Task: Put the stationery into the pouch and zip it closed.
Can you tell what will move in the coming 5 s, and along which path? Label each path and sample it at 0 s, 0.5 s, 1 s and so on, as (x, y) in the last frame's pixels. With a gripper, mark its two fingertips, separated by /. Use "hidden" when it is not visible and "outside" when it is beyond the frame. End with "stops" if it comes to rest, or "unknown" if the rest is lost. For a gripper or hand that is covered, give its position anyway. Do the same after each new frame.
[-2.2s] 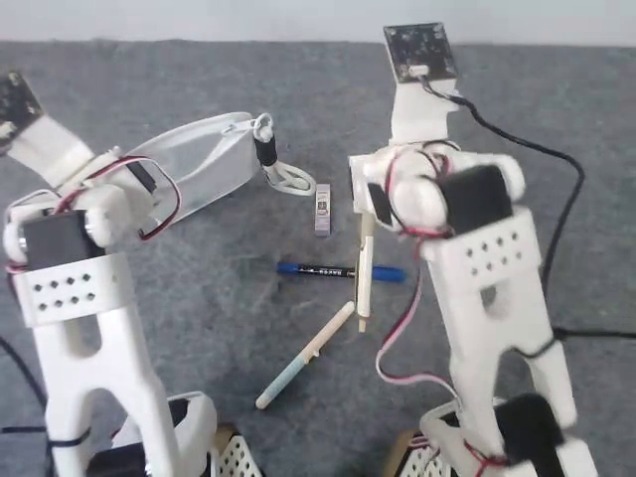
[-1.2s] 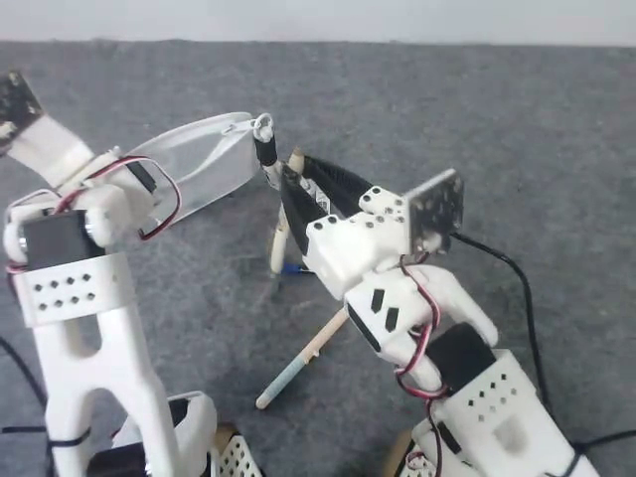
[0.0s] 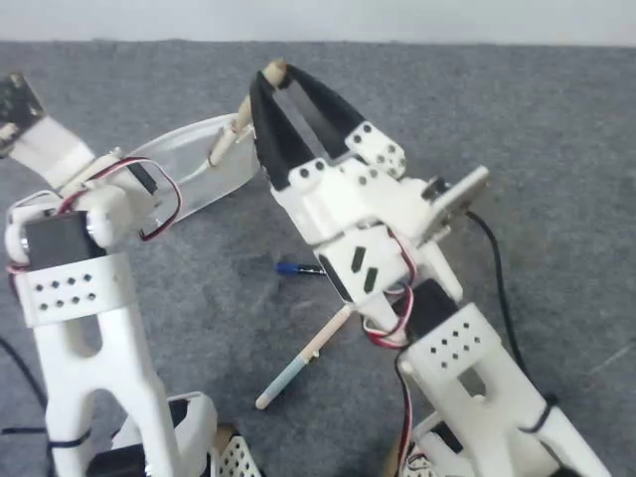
white mesh zipper pouch: (195, 167) (195, 167) (196, 169) (196, 168) (195, 167) (192, 166) (182, 162) stops
cream pen: (245, 115) (230, 99) (203, 134) hidden hidden hidden hidden hidden hidden hidden hidden
right gripper: (258, 73)/(286, 66) (238, 56)/(263, 48) (189, 110)/(206, 97) (222, 117)/(244, 103) (277, 110)/(308, 96) (300, 135)/(331, 125) (306, 161)/(336, 154) (309, 191)/(339, 184) (310, 204)/(338, 198) (311, 208)/(336, 203) (313, 207)/(333, 203)

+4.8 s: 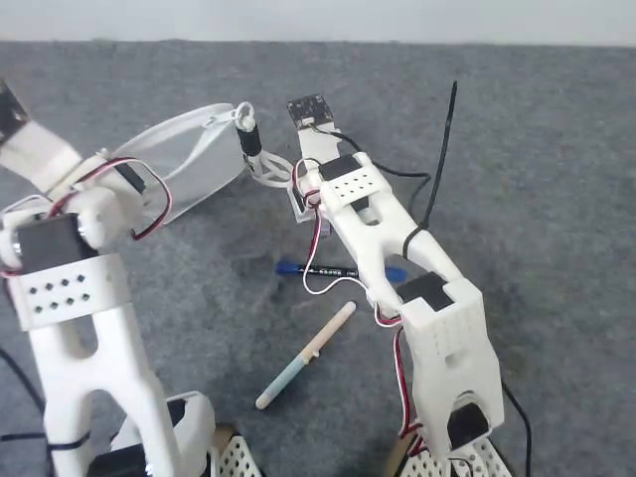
white mesh zipper pouch: (182, 162) (182, 162) (182, 162) (182, 162) (182, 162) (189, 164) (194, 165) (204, 166) (211, 166) (210, 164) (210, 161)
lilac eraser: (323, 210) (323, 210) (320, 214) (313, 220) (303, 233) (293, 232) (284, 218) (279, 203) (273, 186) (258, 165) (237, 142)
left gripper: (127, 193)/(133, 199) (127, 193)/(133, 199) (127, 193)/(133, 199) (127, 193)/(133, 199) (127, 193)/(133, 199) (133, 192)/(139, 198) (137, 192)/(143, 198) (148, 193)/(154, 199) (155, 194)/(161, 200) stops
right gripper: (312, 208)/(335, 203) (314, 207)/(331, 204) (311, 208)/(328, 205) (303, 213)/(320, 209) (292, 226)/(311, 221) (282, 230)/(301, 222) (271, 223)/(294, 211) (265, 210)/(291, 197) (259, 193)/(287, 180) (243, 171)/(271, 157) (222, 145)/(248, 130)

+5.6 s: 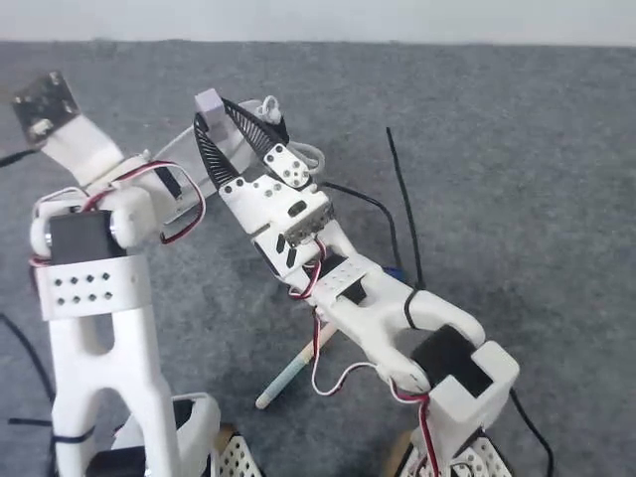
white mesh zipper pouch: (210, 157) (214, 166) (219, 174) (221, 181) (224, 181) (219, 168) (200, 172) (170, 170) (155, 169) stops
lilac eraser: (213, 114) (214, 132) (216, 149) (218, 160) hidden hidden hidden hidden hidden hidden hidden
left gripper: (159, 193)/(165, 199) (159, 194)/(165, 200) (159, 194)/(165, 200) (160, 195)/(166, 201) (162, 195)/(168, 201) (157, 194)/(163, 200) (137, 195)/(143, 201) (114, 198)/(120, 204) (103, 199)/(109, 205) stops
right gripper: (198, 114)/(222, 98) (200, 131)/(223, 115) (202, 147)/(225, 132) (203, 161)/(225, 141) (209, 166)/(228, 144) (225, 179)/(243, 158) (247, 196)/(264, 176) (279, 233)/(296, 214) (295, 263)/(311, 244) (305, 273)/(317, 257) (310, 271)/(317, 260)

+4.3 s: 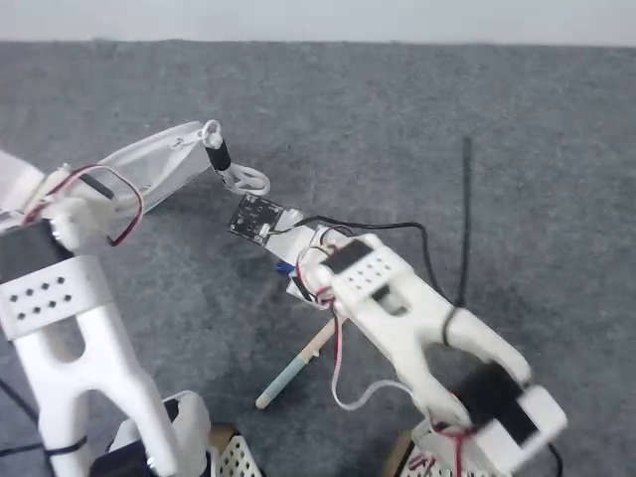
white mesh zipper pouch: (154, 169) (154, 169) (154, 169) (154, 169) (159, 168) (177, 162) stops
blue and black marker: (341, 271) (342, 275) (344, 273) hidden hidden (347, 205) (336, 198) (334, 188) (338, 174) (315, 158) (272, 141)
left gripper: (101, 199)/(107, 205) (101, 199)/(107, 205) (101, 199)/(107, 205) (101, 199)/(107, 205) (106, 198)/(112, 204) (125, 194)/(131, 200) stops
right gripper: (302, 273)/(317, 254) (309, 273)/(317, 260) (312, 266)/(319, 256) (318, 247)/(328, 238) (320, 211)/(334, 202) (325, 173)/(341, 167) (328, 161)/(345, 159) (336, 152)/(354, 152) (345, 146)/(365, 145) (325, 136)/(348, 133) (276, 115)/(298, 112)

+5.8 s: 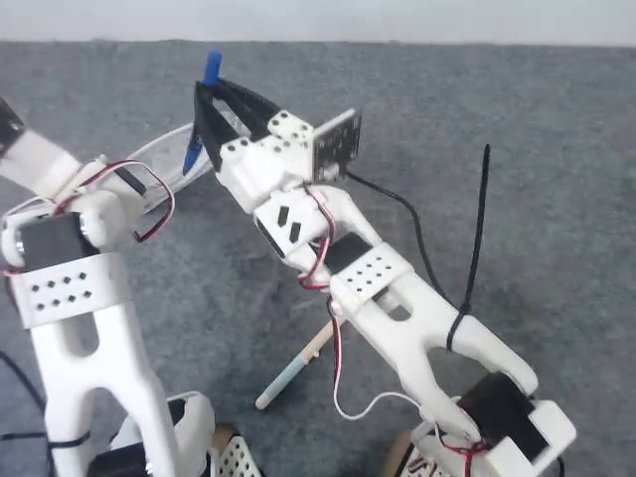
blue and black marker: (202, 113) (178, 185) (171, 190) (164, 192) (159, 190) stops
peach and light blue pen: (306, 355) (306, 355) (306, 355) (306, 355) (306, 355) (306, 355) (306, 355) (306, 355) (306, 355) (312, 356) (320, 357)
right gripper: (198, 82)/(219, 80) (170, 181)/(182, 168) (172, 185)/(200, 154) (178, 190)/(215, 148) (196, 203)/(232, 161) (232, 230)/(269, 195) (285, 269)/(324, 249) (306, 301)/(346, 289) (317, 310)/(354, 307) (324, 308)/(352, 307) (328, 304)/(348, 305)

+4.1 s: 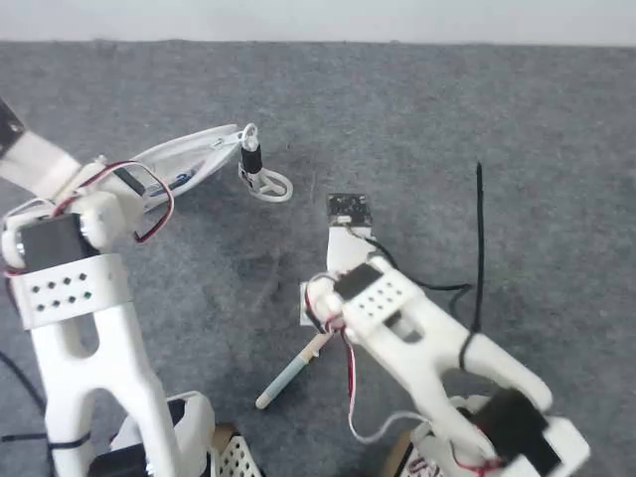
white mesh zipper pouch: (183, 167) (183, 167) (183, 167) (183, 167) (183, 167) (183, 167) (183, 167) (185, 166) (208, 164) (265, 180) (289, 199)
blue and black marker: (159, 190) (159, 190) (159, 190) (159, 190) (159, 190) (159, 190) (159, 190) (161, 189) (179, 186) (232, 193) (259, 208)
peach and light blue pen: (306, 355) (314, 356) (322, 357) (320, 340) (312, 311) (298, 250) (287, 198) (288, 202) (286, 197) (295, 200) (316, 215)
left gripper: (128, 194)/(134, 200) (128, 194)/(134, 200) (128, 194)/(134, 200) (128, 194)/(134, 200) (128, 194)/(134, 200) (128, 194)/(134, 200) (128, 194)/(134, 200) (131, 193)/(137, 199) (151, 193)/(157, 199) (194, 199)/(201, 204) (216, 210)/(224, 214)
right gripper: (320, 311)/(356, 309) (325, 307)/(351, 307) (329, 303)/(347, 304) (328, 279)/(345, 282) (327, 244)/(347, 247) (321, 195)/(342, 195) (314, 156)/(335, 153) (317, 171)/(334, 166) (317, 171)/(335, 164) (329, 179)/(348, 170) (355, 203)/(375, 190)

